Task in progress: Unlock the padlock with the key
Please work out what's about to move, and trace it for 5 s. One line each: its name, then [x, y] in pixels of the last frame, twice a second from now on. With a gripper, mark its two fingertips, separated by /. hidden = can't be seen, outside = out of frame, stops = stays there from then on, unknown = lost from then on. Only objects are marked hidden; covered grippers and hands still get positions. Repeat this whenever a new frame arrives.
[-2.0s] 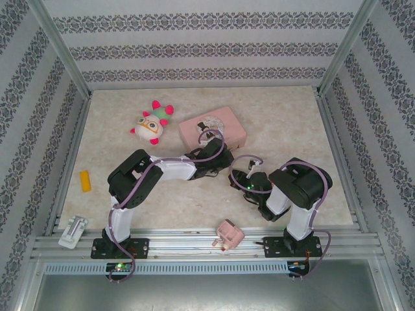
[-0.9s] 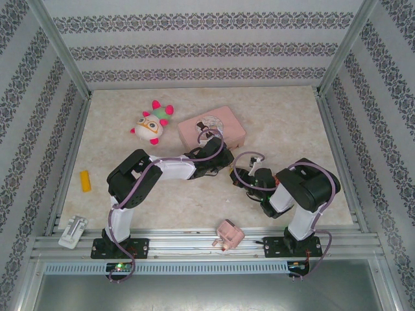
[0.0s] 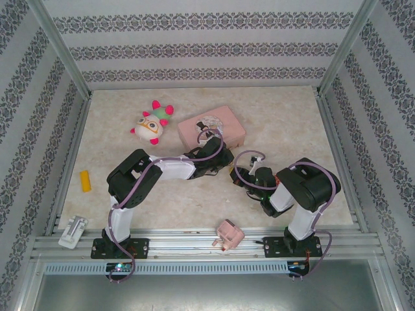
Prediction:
robot's right gripper: [231, 169]/[231, 169] [230, 167]/[230, 167] [230, 167]/[230, 167] [229, 166]/[229, 166] [228, 165]/[228, 165] [227, 164]/[227, 165] [228, 163]/[228, 163] [228, 162]/[228, 162] [232, 167]/[232, 167] [234, 169]/[235, 169] [237, 163]/[242, 165]

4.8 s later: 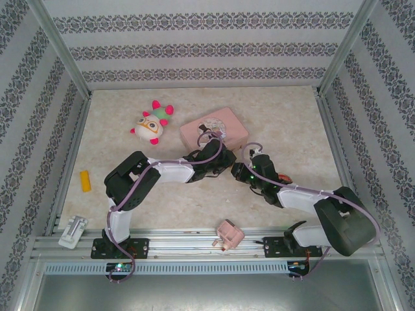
small brass padlock: [231, 164] [231, 165] [231, 165] [231, 165] [231, 165] [231, 164] [231, 163] [231, 161] [231, 159] [231, 158] [231, 155]
small metal key: [234, 169] [233, 170] [234, 170] [234, 170] [234, 170] [234, 170] [234, 169] [234, 166] [235, 165] [235, 163] [235, 160]
robot's right gripper: [233, 166]/[236, 168] [244, 162]/[248, 164] [240, 174]/[244, 175] [236, 168]/[238, 169] [235, 169]/[237, 169] [234, 169]/[234, 169] [235, 167]/[235, 167] [235, 165]/[235, 165] [234, 164]/[234, 164] [234, 163]/[234, 163] [234, 160]/[234, 160]

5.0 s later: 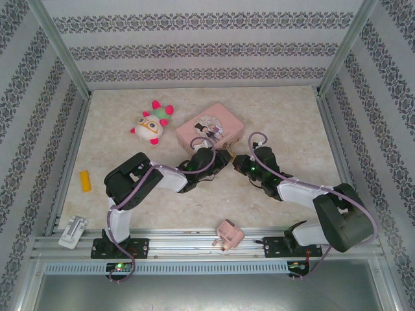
small brass padlock: [231, 155] [230, 155] [226, 160] [223, 162] [222, 162] [221, 163] [217, 163] [214, 163] stops
small metal key: [235, 160] [233, 159] [228, 165] [227, 167] hidden hidden hidden hidden hidden hidden hidden
robot's left gripper: [229, 156]/[230, 155] [229, 156]/[230, 155] [224, 159]/[225, 159] [222, 161]/[223, 161] [223, 161]/[223, 161] [223, 161]/[224, 161] [222, 161]/[223, 161] [220, 160]/[221, 160] [220, 160]/[220, 160] stops
robot's right gripper: [234, 160]/[234, 160] [232, 159]/[235, 161] [233, 166]/[236, 167] [226, 169]/[229, 168] [224, 171]/[227, 170] [224, 170]/[227, 168] [222, 169]/[226, 167] [220, 170]/[223, 168] [222, 172]/[224, 170] [222, 170]/[224, 168] [220, 167]/[223, 165]

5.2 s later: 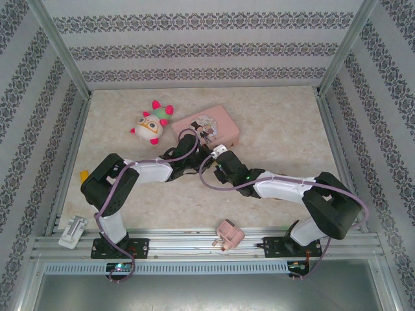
small brass padlock: [212, 161] [217, 156] [219, 156] [219, 156] [221, 155] stops
robot's left gripper: [218, 158]/[218, 158] [217, 157]/[217, 157] [218, 155]/[218, 155] [218, 156]/[218, 156] [215, 164]/[223, 154] [210, 161]/[222, 148] [204, 146]/[217, 136] [182, 139]/[200, 133] [165, 136]/[188, 133] [166, 131]/[189, 128] [161, 125]/[182, 120]
robot's right gripper: [221, 164]/[223, 163] [220, 162]/[220, 162] [222, 160]/[222, 160] [222, 161]/[222, 161] [225, 154]/[225, 154] [226, 154]/[226, 154] [224, 157]/[225, 157] [224, 157]/[227, 159] [228, 155]/[233, 157] [232, 152]/[241, 154] [222, 153]/[231, 153]

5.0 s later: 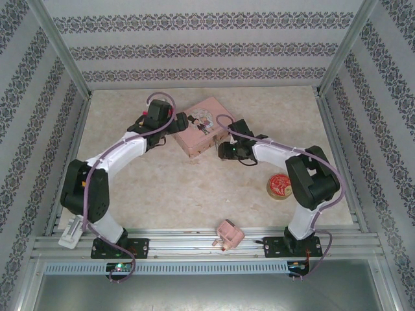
pink tin box: [202, 126] [202, 126] [203, 126] [211, 135] [217, 141] stops
small brass padlock: [221, 153] [219, 152] [221, 152] [225, 160] [229, 167] [230, 168] [230, 168] stops
small metal key: [223, 159] [223, 159] [224, 160] [228, 171] [228, 180] [227, 180] [227, 179] [226, 177] [226, 176] stops
robot's left gripper: [161, 125]/[182, 120] [170, 111]/[190, 110] [178, 114]/[198, 117] [179, 122]/[199, 126] [170, 131]/[192, 133] [173, 143]/[195, 144] [172, 149]/[195, 149] stops
robot's right gripper: [222, 153]/[231, 153] [219, 152]/[228, 153] [221, 152]/[223, 152] [225, 162]/[227, 163] [228, 173]/[229, 174] [227, 173]/[228, 174] [227, 171]/[229, 172] [227, 170]/[228, 171] [226, 168]/[228, 169] [227, 166]/[228, 167] [229, 164]/[229, 165]

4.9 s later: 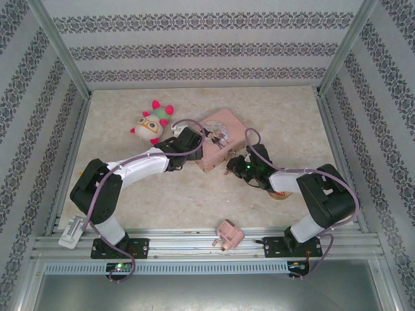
pink tin box: [217, 139] [217, 139] [216, 138] [216, 137] [216, 138] [217, 139] [217, 140] [218, 141] [220, 142] [223, 141] [229, 143]
small brass padlock: [231, 165] [231, 165] [231, 163] [232, 159] [234, 157] [234, 159] [234, 161] [233, 163] [231, 166] [229, 167] [235, 168]
small metal key: [226, 173] [226, 172] [226, 169] [227, 165] [230, 162] [230, 164] [229, 166] [227, 169] [225, 172] [223, 173] [229, 174]
robot's left gripper: [173, 149]/[195, 149] [173, 149]/[196, 149] [173, 149]/[196, 149] [173, 149]/[196, 149] [173, 149]/[196, 149] [174, 149]/[195, 149] [174, 150]/[195, 149] [176, 149]/[197, 148] [181, 155]/[195, 154] [187, 150]/[196, 149] [190, 146]/[196, 145]
robot's right gripper: [228, 165]/[229, 166] [228, 164]/[229, 165] [229, 161]/[229, 162] [229, 159]/[230, 160] [233, 153]/[234, 154] [233, 156]/[234, 157] [232, 159]/[232, 160] [230, 162]/[231, 163] [228, 166]/[229, 167] [224, 168]/[225, 169] [234, 168]/[235, 169]

